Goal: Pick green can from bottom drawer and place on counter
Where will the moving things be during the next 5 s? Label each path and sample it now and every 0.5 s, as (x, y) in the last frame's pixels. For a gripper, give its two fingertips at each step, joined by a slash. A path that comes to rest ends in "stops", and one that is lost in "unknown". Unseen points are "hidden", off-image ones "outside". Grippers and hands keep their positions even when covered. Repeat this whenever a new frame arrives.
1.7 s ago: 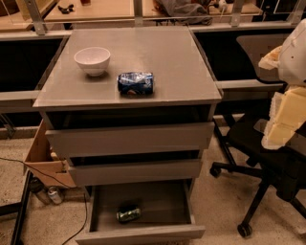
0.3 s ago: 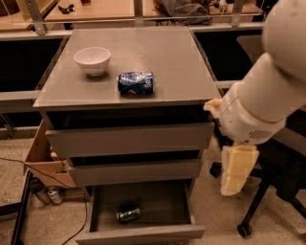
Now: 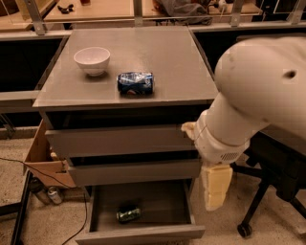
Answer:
robot gripper with yellow fingers: (182, 128)/(211, 209) (164, 150)/(197, 220) (153, 162)/(189, 225) (149, 167)/(185, 226) (147, 168)/(184, 225) (138, 171)/(176, 223) (130, 176)/(168, 220) (123, 180)/(159, 214) (116, 182)/(151, 208) (112, 185)/(146, 206) (115, 190)/(148, 209)

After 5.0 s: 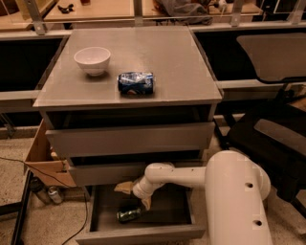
robot gripper with yellow fingers: (115, 190)/(148, 209) (116, 193)/(148, 213) (115, 195)/(147, 216) (115, 198)/(147, 219) (117, 204)/(148, 225) (115, 203)/(145, 226) (114, 202)/(143, 226) (111, 204)/(139, 226) (107, 207)/(135, 227) (110, 207)/(135, 227) (113, 207)/(134, 227)

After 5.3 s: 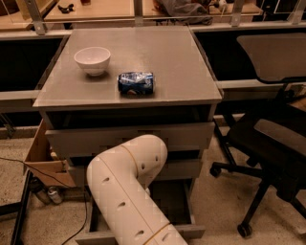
robot gripper with yellow fingers: (115, 208)/(134, 227) (120, 209)/(133, 225) (123, 210)/(132, 223) (122, 210)/(132, 223) (120, 209)/(131, 223) (119, 208)/(133, 222) (121, 210)/(137, 223) (128, 209)/(145, 222) (134, 208)/(153, 221) (140, 206)/(160, 219) (146, 202)/(166, 215)

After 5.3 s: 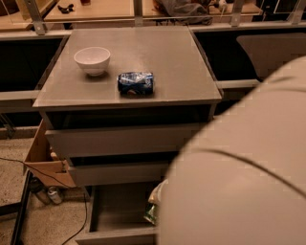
green can: (156, 212) (158, 201) (159, 190) (165, 178) (171, 166) (177, 155) (178, 152) (171, 159) (167, 164) (170, 149) (176, 125)
robot gripper with yellow fingers: (150, 200)/(170, 212) (152, 190)/(173, 202) (152, 178)/(175, 192) (157, 165)/(181, 180) (164, 153)/(188, 168) (171, 141)/(194, 158) (172, 138)/(196, 156) (165, 145)/(188, 163) (162, 149)/(185, 168) (164, 133)/(190, 153) (168, 108)/(197, 129)

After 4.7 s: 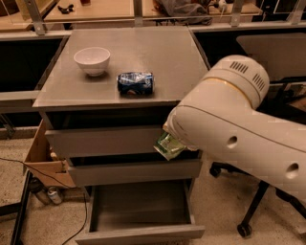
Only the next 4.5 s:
green can: (171, 144) (179, 121) (185, 106) (185, 87) (180, 75) (177, 69) (179, 70) (180, 73) (179, 76) (176, 80)
robot gripper with yellow fingers: (164, 127)/(191, 148) (170, 103)/(199, 124) (178, 89)/(205, 108) (178, 70)/(205, 89) (173, 57)/(199, 77) (171, 52)/(195, 71) (172, 54)/(196, 72) (174, 58)/(197, 74) (171, 60)/(196, 78) (166, 62)/(195, 82)

